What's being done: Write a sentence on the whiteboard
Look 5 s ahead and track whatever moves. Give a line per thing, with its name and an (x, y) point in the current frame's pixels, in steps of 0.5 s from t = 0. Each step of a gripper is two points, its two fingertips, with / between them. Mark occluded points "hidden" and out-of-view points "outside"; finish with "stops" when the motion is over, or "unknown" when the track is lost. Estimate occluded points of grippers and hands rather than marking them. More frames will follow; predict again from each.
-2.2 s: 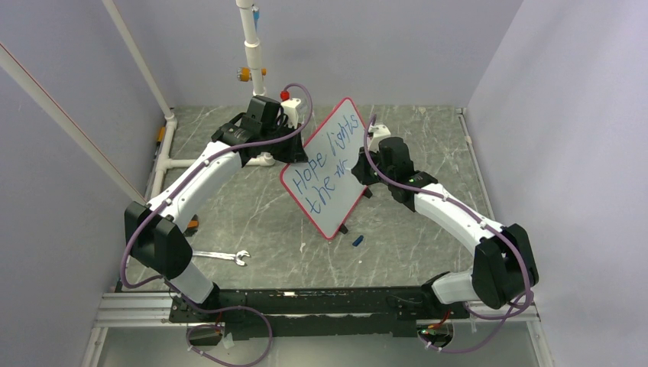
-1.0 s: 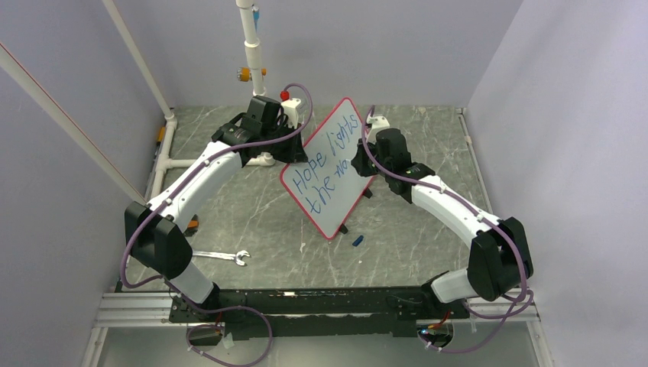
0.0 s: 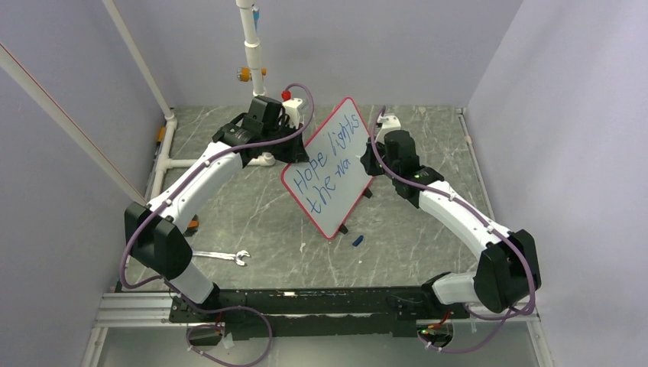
white marker pen: (373, 163) (369, 163) (367, 162) (369, 165) (370, 164) (370, 159) (369, 156) (372, 161) (373, 168) (373, 174) (372, 177)
robot's right gripper: (363, 159)/(365, 159) (360, 159)/(362, 159) (356, 159)/(358, 159) (357, 161)/(359, 160) (359, 164)/(361, 163) (358, 155)/(361, 154) (357, 151)/(360, 150) (361, 159)/(363, 159) (364, 171)/(366, 171) (363, 176)/(366, 176) (359, 174)/(362, 174)

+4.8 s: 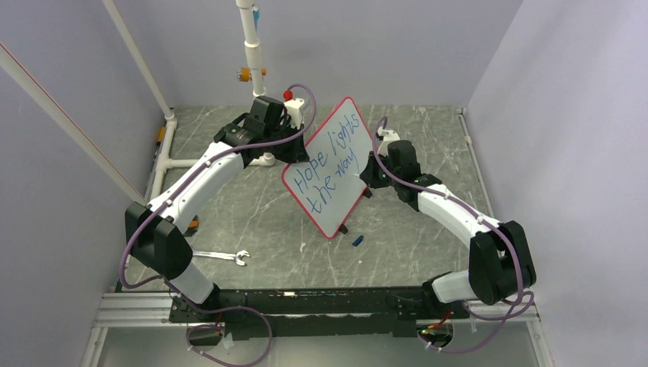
white marker pen: (373, 177) (375, 174) (387, 170) (393, 173) (393, 174) (393, 174) (393, 176) (392, 178) (392, 180) stops
robot's left gripper: (306, 158)/(306, 158) (306, 158)/(306, 158) (307, 158)/(307, 158) (313, 158)/(313, 158) (324, 160)/(324, 160) (326, 162)/(326, 162) (319, 164)/(319, 164) (315, 166)/(315, 166) (316, 165)/(318, 165) (302, 170)/(309, 172) (288, 174)/(302, 179)
robot's right gripper: (361, 176)/(363, 176) (363, 171)/(365, 171) (380, 164)/(383, 163) (385, 168)/(387, 168) (383, 169)/(386, 169) (383, 170)/(385, 169) (383, 171)/(386, 170) (383, 173)/(386, 173) (382, 174)/(384, 174) (381, 179)/(383, 179) (380, 179)/(382, 179)

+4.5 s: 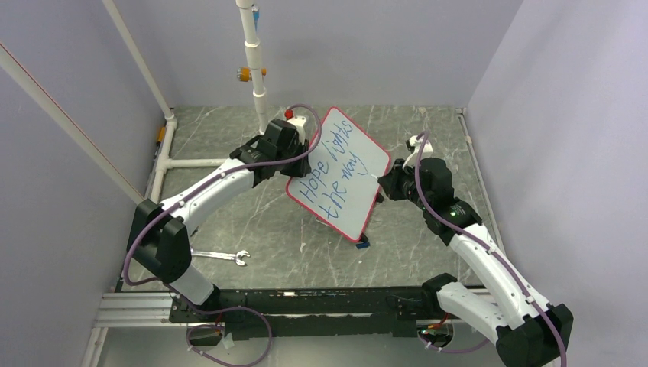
white marker pen: (391, 182) (391, 183) (391, 183) (391, 183) (392, 183) (406, 176) (425, 159) (429, 153) (425, 153) stops
robot's left gripper: (302, 170)/(309, 172) (288, 175)/(302, 179) (289, 177)/(303, 183) (292, 176)/(308, 184) (300, 168)/(316, 180) (329, 223)/(336, 239) (355, 248)/(360, 262) (365, 245)/(370, 259) (363, 240)/(368, 253) stops
robot's right gripper: (381, 179)/(383, 179) (380, 179)/(382, 179) (380, 180)/(382, 179) (380, 180)/(382, 179) (382, 179)/(385, 179) (399, 169)/(401, 169) (424, 146)/(427, 146) (420, 144)/(423, 144) (418, 144)/(421, 144) stops

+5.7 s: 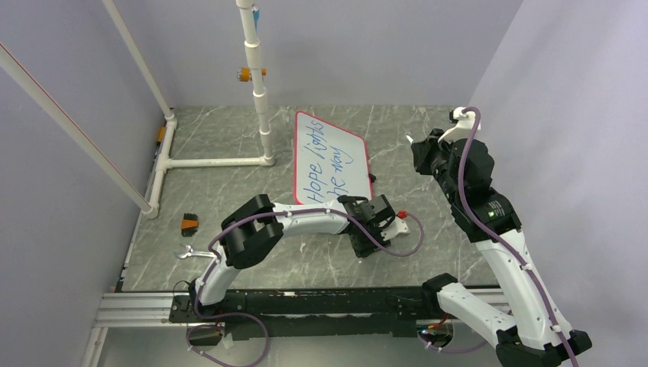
white marker pen: (422, 153) (423, 155) (423, 157) (417, 162) (392, 167) (367, 181) (348, 193) (342, 195) (338, 197) (336, 200) (332, 204)
robot's left gripper: (362, 246)/(366, 257) (363, 248)/(363, 249) (361, 251)/(361, 251) (359, 240)/(359, 240) (324, 220)/(324, 220) (300, 203)/(300, 203) (300, 203)/(300, 203) (303, 207)/(303, 207) stops
robot's right gripper: (416, 144)/(419, 144) (416, 145)/(418, 145) (420, 147)/(423, 147) (408, 153)/(411, 153) (384, 161)/(386, 160) (360, 178)/(361, 177) (339, 195)/(340, 194) (331, 196)/(332, 194) (330, 197)/(331, 195) (329, 199)/(330, 197) (324, 203)/(325, 202)

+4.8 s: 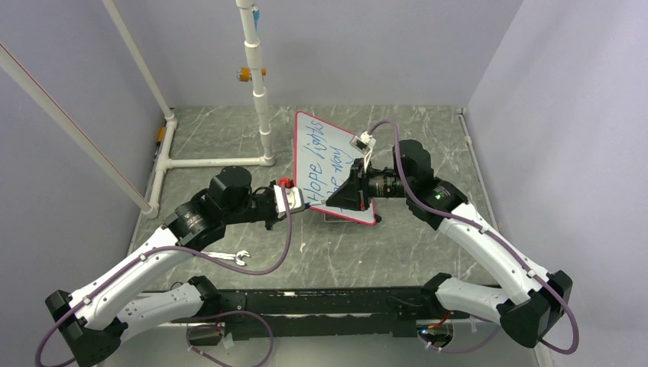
white marker pen: (334, 202) (330, 207) (321, 210) (312, 212) (310, 213) (312, 213) (317, 213) (319, 212) (321, 210) (323, 214) (325, 229)
blue marker cap: (305, 206) (307, 212) hidden hidden hidden hidden (297, 216) (302, 215) (302, 214) (303, 214) hidden
robot's left gripper: (304, 207)/(304, 207) (305, 214)/(305, 214) (300, 219)/(300, 219) (287, 222)/(287, 222) (282, 227)/(282, 227) (294, 210)/(296, 218) (298, 208)/(300, 219) (305, 213)/(306, 218) (306, 215)/(306, 215) (306, 216)/(306, 216) (313, 243)/(313, 243)
robot's right gripper: (327, 202)/(328, 200) (318, 209)/(319, 207) (311, 214)/(312, 212) (295, 216)/(297, 215) (289, 221)/(290, 220) (298, 216)/(299, 215) (305, 213)/(306, 211) (305, 213)/(307, 211) (305, 217)/(318, 201) (330, 193)/(356, 174) (356, 175)/(389, 165)

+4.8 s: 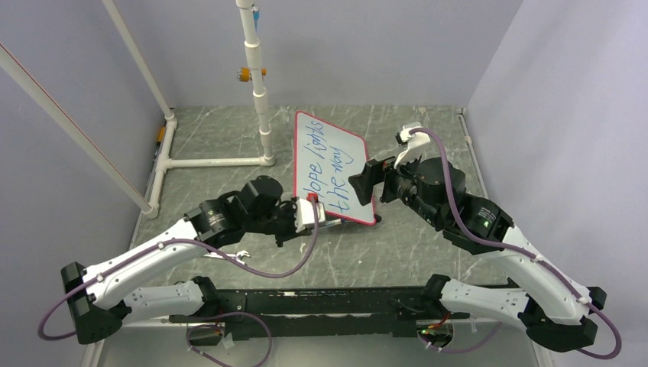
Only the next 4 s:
white marker pen: (324, 223) (326, 242) (324, 256) (325, 262) stops
robot's left gripper: (312, 231)/(312, 231) (314, 253)/(314, 253) (317, 261)/(317, 261) (319, 261)/(320, 268) (318, 248)/(324, 277) (308, 223)/(322, 253) (276, 183)/(304, 203) (220, 154)/(255, 158) (203, 163)/(238, 162)
robot's right gripper: (351, 177)/(383, 164) (358, 179)/(390, 169) (357, 184)/(390, 174) (358, 185)/(390, 175) (358, 186)/(390, 176) (360, 186)/(393, 176) (356, 186)/(388, 178) (360, 185)/(391, 180) (382, 193)/(412, 194)

